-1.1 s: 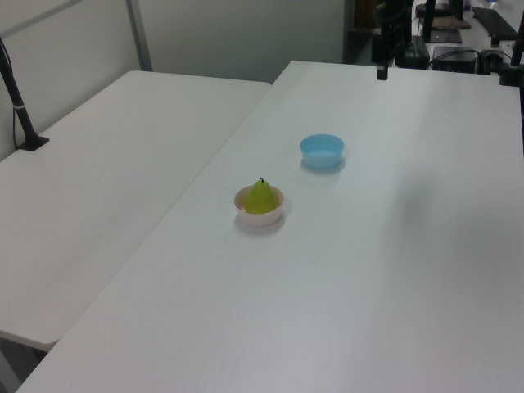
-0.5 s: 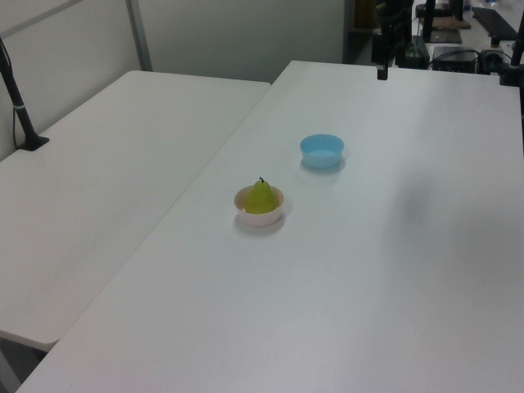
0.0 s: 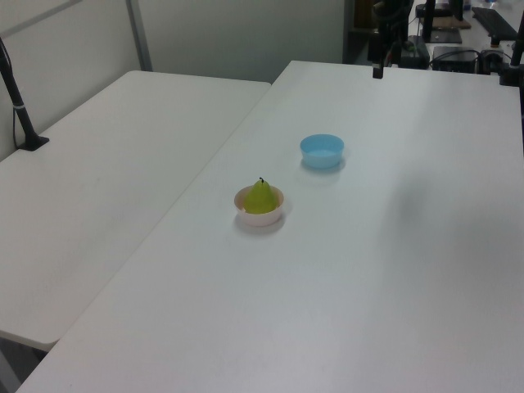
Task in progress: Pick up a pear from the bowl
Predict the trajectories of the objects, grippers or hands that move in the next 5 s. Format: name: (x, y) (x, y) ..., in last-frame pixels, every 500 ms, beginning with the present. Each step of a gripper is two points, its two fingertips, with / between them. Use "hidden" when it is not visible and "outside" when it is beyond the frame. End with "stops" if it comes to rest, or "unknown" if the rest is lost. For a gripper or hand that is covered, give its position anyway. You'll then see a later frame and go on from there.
green pear: (260, 199) (260, 199) (260, 199) (260, 199) (260, 199) (261, 198) (263, 197) (256, 170) (298, 152) (340, 165) (347, 174)
gripper: (394, 65)/(378, 78) (352, 84)/(336, 98) (289, 142)/(271, 157) (273, 182)/(255, 200) (271, 190)/(254, 208) (269, 195)/(254, 211) (267, 196)/(255, 212) (259, 173)/(246, 188) (303, 147)/(293, 161) (346, 164)/(340, 179) (354, 167)/(347, 186)

